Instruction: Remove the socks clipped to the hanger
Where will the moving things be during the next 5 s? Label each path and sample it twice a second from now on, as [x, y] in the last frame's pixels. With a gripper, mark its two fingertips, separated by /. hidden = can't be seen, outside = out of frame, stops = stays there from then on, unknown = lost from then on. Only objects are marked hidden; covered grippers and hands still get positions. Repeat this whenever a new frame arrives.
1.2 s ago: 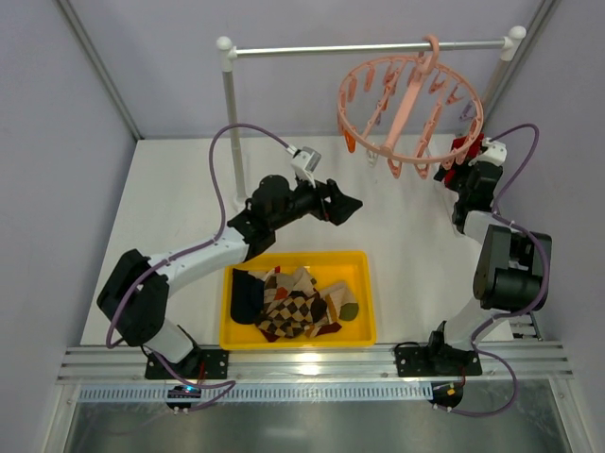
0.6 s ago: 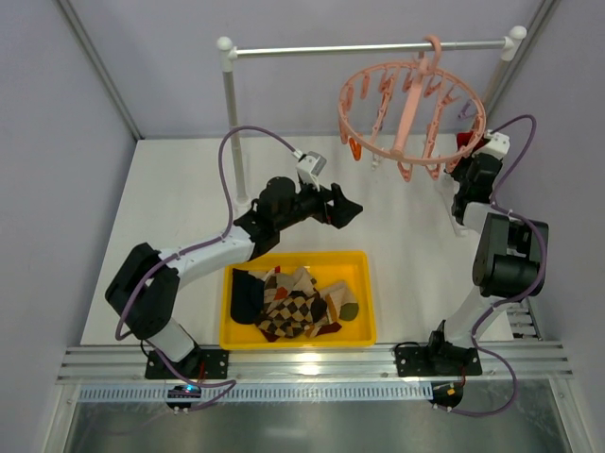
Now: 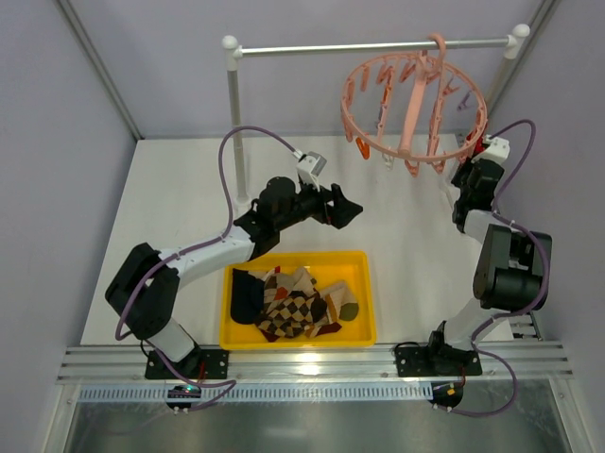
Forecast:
red sock: [470, 158] [458, 179] [410, 197] [375, 208] [372, 208] [372, 209] [372, 207] [373, 221] [374, 226] [378, 231] [378, 233]
robot's left gripper: [338, 196]/[361, 207] [331, 190]/[355, 201] [313, 198]/[337, 210] [309, 218]/[331, 235] [327, 222]/[346, 242] [354, 227]/[354, 227] [354, 228]/[354, 228] [363, 242]/[363, 242] [365, 251]/[365, 251] [369, 260]/[369, 260] [370, 261]/[370, 261]
robot's right gripper: [465, 165]/[465, 166] [451, 184]/[451, 184] [404, 193]/[405, 193] [362, 211]/[363, 211] [355, 215]/[355, 215] [353, 217]/[354, 217] [364, 225]/[396, 216] [374, 179]/[416, 176] [377, 184]/[419, 182] [385, 188]/[424, 186] [381, 179]/[419, 178]

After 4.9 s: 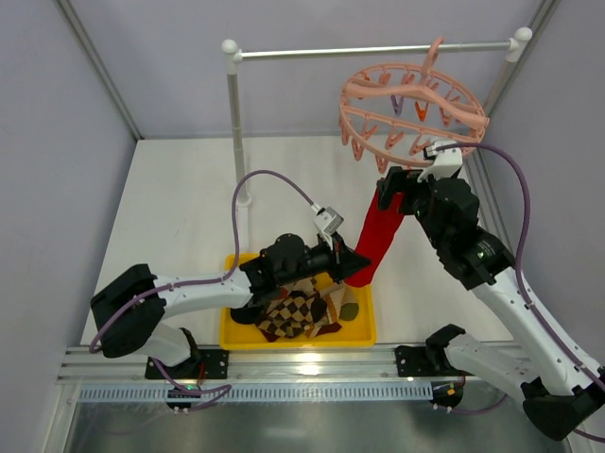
red sock: [378, 233] [378, 232] [355, 260] [302, 280] [275, 281] [274, 286] [268, 292] [268, 292] [275, 294] stops
robot's left gripper: [371, 261]/[371, 261] [370, 261]/[370, 261] [367, 263]/[367, 263] [313, 270]/[313, 270] [258, 263]/[258, 263] [286, 280]/[287, 280] [302, 309]/[304, 310] [294, 292]/[323, 315] [267, 276]/[301, 292] [211, 219]/[247, 216] [200, 213]/[235, 205]
robot's right gripper: [380, 181]/[418, 180] [384, 173]/[414, 173] [398, 169]/[404, 170] [381, 172]/[417, 172] [376, 197]/[411, 196] [388, 212]/[422, 213] [392, 219]/[426, 222] [394, 220]/[429, 223] stops

